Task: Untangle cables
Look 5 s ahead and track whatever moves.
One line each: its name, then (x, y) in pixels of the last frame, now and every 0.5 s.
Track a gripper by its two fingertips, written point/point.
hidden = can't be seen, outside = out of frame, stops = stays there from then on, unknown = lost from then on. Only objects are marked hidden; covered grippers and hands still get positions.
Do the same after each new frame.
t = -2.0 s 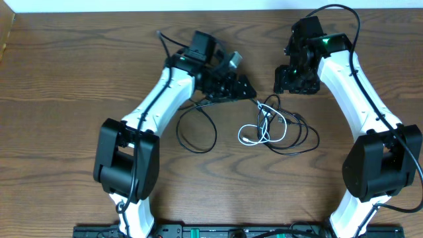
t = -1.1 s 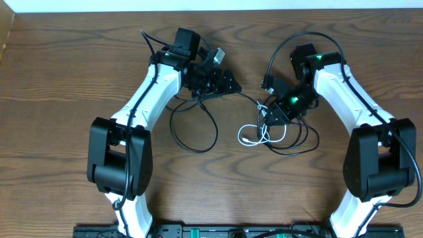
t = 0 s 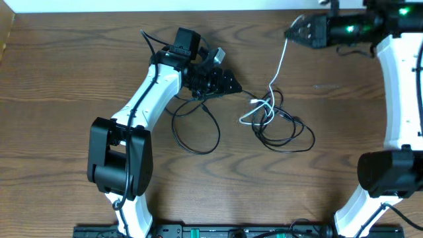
white cable: (271, 91) (283, 79) (287, 79) (282, 75) (261, 69) (233, 69) (210, 69) (207, 69) (211, 67) (213, 71) (231, 86)
long black cable: (218, 124) (228, 121) (238, 120) (230, 118) (210, 103) (192, 71) (187, 69) (188, 69) (190, 67) (190, 70) (198, 75)
short black cable: (283, 127) (290, 117) (293, 116) (278, 114) (245, 102) (219, 80) (208, 77) (211, 74) (211, 74) (212, 76) (229, 87)
robot's left gripper: (224, 93)/(241, 89) (235, 98)/(253, 98) (250, 95)/(270, 102) (244, 104)/(246, 104) (204, 69)/(205, 69) (196, 26)/(197, 27) outside (197, 4)/(198, 4) (197, 4)/(198, 4) (200, 6)/(201, 6) outside
robot's right gripper: (284, 36)/(284, 36) outside (320, 5)/(320, 5) (323, 13)/(323, 13) (330, 18)/(330, 18) (311, 51)/(311, 51) (294, 69)/(304, 71) (246, 61)/(259, 51) (232, 49)/(245, 36) (212, 41)/(229, 35) (240, 62)/(256, 65)

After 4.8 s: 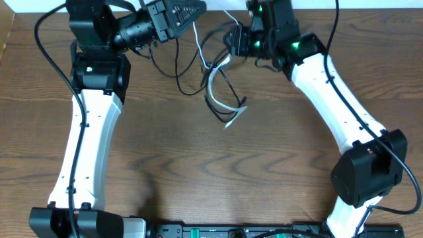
white cable: (218, 74) (249, 104) (253, 108) (258, 112) (260, 116) (260, 116) (258, 117) (255, 118) stops
long black cable: (193, 71) (205, 81) (201, 98) (196, 115) (196, 120) (196, 121) (195, 121) (194, 122) (194, 122) (194, 122) (194, 116)
short black cable: (219, 75) (245, 106) (245, 108) (246, 109) (246, 110) (246, 110) (244, 110) (240, 110) stops
robot's left gripper: (201, 4)/(202, 4) outside (174, 20)/(174, 19) (177, 77)/(189, 74) (176, 83)/(195, 80) (181, 86)/(200, 83) (181, 85)/(200, 83) (181, 85)/(200, 82) (182, 85)/(200, 82) (192, 86)/(212, 85) (227, 81)/(246, 84)
robot's right gripper: (226, 42)/(243, 44) (256, 76)/(271, 80) (254, 95)/(270, 98) (269, 94)/(289, 95) (259, 98)/(279, 96) (249, 103)/(268, 91) (254, 102)/(259, 96) (236, 95)/(236, 95) (256, 56)/(256, 56) (262, 69)/(275, 65) (276, 63)/(291, 60)

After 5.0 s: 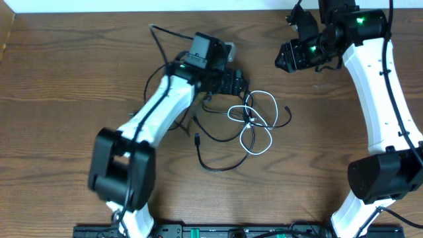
white cable: (254, 121) (255, 121) (256, 121) (256, 121) (256, 121) (256, 121) (250, 109) (240, 90) (233, 73) (232, 74) (231, 78)
long black cable: (194, 116) (193, 116) (191, 119) (189, 122) (189, 123) (189, 123) (189, 119) (190, 114) (189, 108) stops
short black cable: (239, 113) (239, 113) (239, 113) (239, 113) (239, 113) (239, 113) (235, 103) (229, 87) (222, 74) stops
robot's left gripper: (227, 81)/(246, 84) (231, 102)/(249, 106) (196, 81)/(218, 89) (160, 57)/(184, 65) (211, 75)/(232, 84) (236, 92)/(251, 98) (237, 94)/(250, 98) (242, 98)/(243, 98) (224, 43)/(225, 43) (219, 43)/(220, 43) (219, 45)/(220, 45)
robot's right gripper: (276, 63)/(291, 60) (280, 62)/(296, 59) (280, 62)/(296, 59) (280, 62)/(297, 59) (280, 63)/(297, 60) (280, 65)/(297, 62) (280, 65)/(298, 62) (280, 65)/(297, 62) (269, 66)/(285, 61) (240, 70)/(255, 66) (224, 67)/(239, 61)

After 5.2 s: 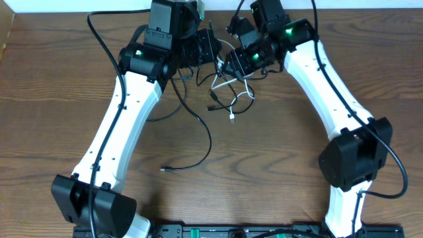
white cable: (231, 79) (233, 90) (208, 79) (171, 79) (180, 84) (197, 89) (206, 91) (209, 92) (206, 95) (207, 99) (234, 103)
long black cable: (187, 107) (186, 106) (169, 106) (149, 115) (148, 122) (158, 122) (163, 122) (165, 122) (165, 122) (169, 124) (186, 126)
short black cable: (225, 77) (225, 75) (194, 67) (166, 72) (175, 78) (194, 82) (205, 86) (208, 87) (208, 88) (216, 89) (249, 93)
robot's left gripper: (219, 45)/(220, 45) (211, 43)/(212, 42) (162, 24)/(163, 24) (140, 15)/(141, 15) (160, 18)/(161, 18) (180, 23)/(180, 23) (203, 30)/(204, 30) (207, 32)/(208, 31) (207, 32)/(208, 31) (202, 32)/(203, 32) outside
robot's right gripper: (224, 71)/(238, 64) (235, 73)/(235, 73) (265, 88)/(265, 88) (288, 87)/(288, 87) (243, 78)/(255, 73) (230, 78)/(243, 68) (215, 64)/(229, 60) (209, 66)/(222, 66) (192, 69)/(204, 69) (211, 78)/(211, 78) (273, 94)/(273, 94)

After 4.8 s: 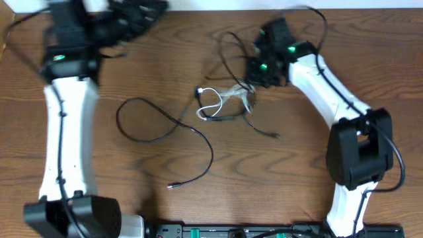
white cable: (225, 99) (246, 110) (245, 110) (245, 110) (245, 110) (245, 110) (244, 109) (243, 109) (242, 102) (267, 91) (273, 88)
long black cable: (180, 127) (195, 124) (195, 124) (195, 124) (195, 124) (195, 124) (195, 124) (195, 124) (192, 124) (201, 128) (202, 129)
short black cable: (241, 86) (261, 102) (259, 104) (259, 104) (259, 104) (259, 104) (256, 102) (255, 100) (252, 98) (275, 102) (279, 101)
robot's left gripper: (160, 2)/(160, 2) (159, 23)/(159, 23) (210, 64)/(211, 64) (200, 67)/(202, 66) (182, 63)/(186, 62) (182, 63)/(186, 62) (182, 66)/(186, 65) (182, 66)/(186, 65) (182, 66)/(186, 65) (186, 63)/(200, 59) (229, 66)/(250, 59)
robot's right gripper: (252, 83)/(252, 83) (270, 93)/(272, 94) (264, 89)/(273, 91) (270, 77)/(287, 79) (244, 99)/(259, 98) (244, 105)/(258, 106) (238, 98)/(251, 101) (241, 103)/(248, 105) (238, 97)/(238, 97) (265, 60)/(265, 60) (265, 60)/(265, 60)

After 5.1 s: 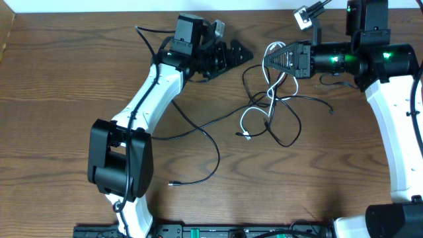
white cable: (272, 88) (273, 88) (271, 92) (267, 99) (314, 65) (329, 72) (323, 77) (285, 88) (243, 101) stops
long black cable: (202, 129) (202, 129) (202, 128) (202, 128) (219, 116) (226, 110) (220, 99) (203, 104) (181, 114) stops
short black cable: (279, 101) (280, 103) (280, 106) (278, 110) (271, 84) (258, 87) (236, 79) (215, 86) (202, 97) stops
robot's left gripper: (232, 65)/(252, 55) (254, 71)/(272, 52) (270, 81)/(287, 65) (261, 84)/(261, 84) (209, 84)/(210, 84) (183, 84)/(183, 84) (146, 62)/(147, 62) (108, 65)/(109, 64) (113, 68)/(114, 67) (133, 68)/(134, 67) (134, 70)/(135, 69)
robot's right gripper: (265, 60)/(265, 60) (267, 61)/(267, 61) (267, 63)/(267, 63) (271, 64)/(271, 64) (342, 39)/(342, 39) (372, 53)/(372, 53) (396, 74)/(396, 74) (344, 83)/(346, 84) (302, 79)/(321, 82) (244, 86)/(256, 86) (216, 99)/(229, 101)

